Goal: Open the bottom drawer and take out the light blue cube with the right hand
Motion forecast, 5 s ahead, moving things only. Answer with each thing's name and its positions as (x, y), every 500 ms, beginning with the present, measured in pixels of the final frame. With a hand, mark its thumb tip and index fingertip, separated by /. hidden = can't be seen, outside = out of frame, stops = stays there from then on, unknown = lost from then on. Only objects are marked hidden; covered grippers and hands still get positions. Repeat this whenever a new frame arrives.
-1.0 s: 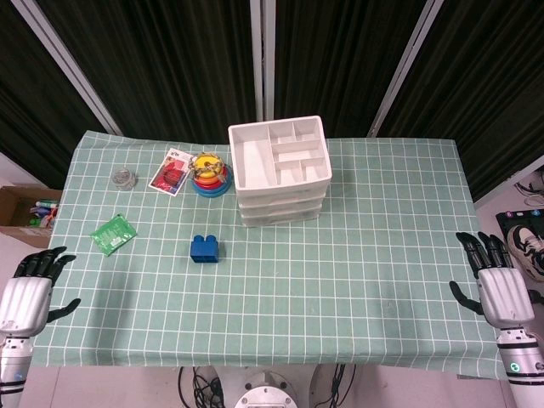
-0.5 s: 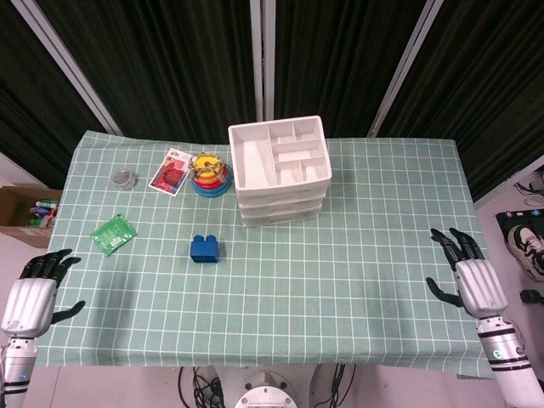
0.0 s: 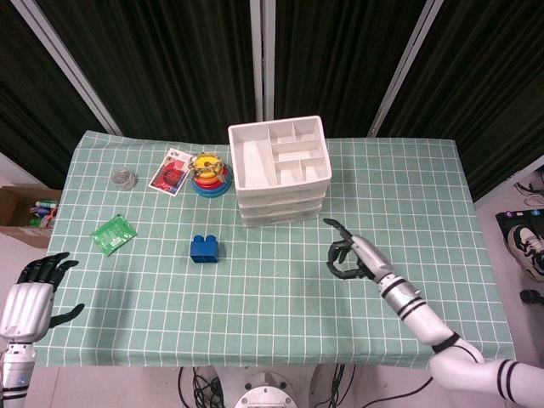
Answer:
clear plastic drawer: (281, 208) (281, 208) (279, 207) (276, 210) (276, 215) (276, 215) (276, 215) (276, 220) (276, 227) stops
light blue cube: hidden hidden hidden hidden (294, 207) (294, 207) (294, 207) (295, 214) (296, 226) (297, 230) (297, 230)
right robot hand: (328, 263)/(324, 219) (280, 248)/(275, 213) (271, 242)/(267, 210) (270, 244)/(262, 216) (277, 258)/(269, 225) (296, 252)/(287, 215) (299, 246)/(289, 213) (298, 254)/(286, 227) (302, 269)/(287, 241) (304, 270)/(288, 229) (297, 250)/(279, 215)

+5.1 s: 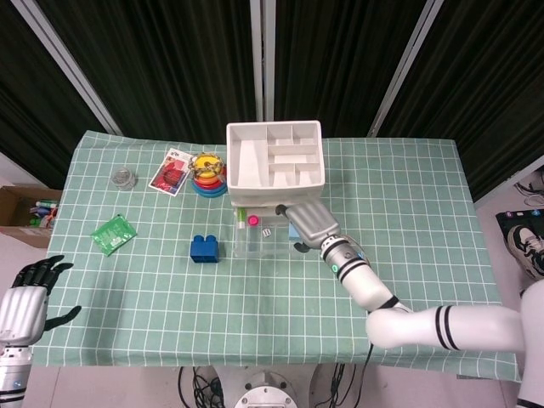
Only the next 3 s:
light blue cube: (297, 230) (297, 230) (296, 233) (282, 245) (286, 295) (288, 301) (288, 301)
right robot hand: (295, 246)/(277, 212) (297, 244)/(283, 213) (298, 243)/(286, 218) (287, 254)/(276, 236) (292, 303)/(278, 287) (298, 295)/(269, 260) (400, 269)/(395, 223)

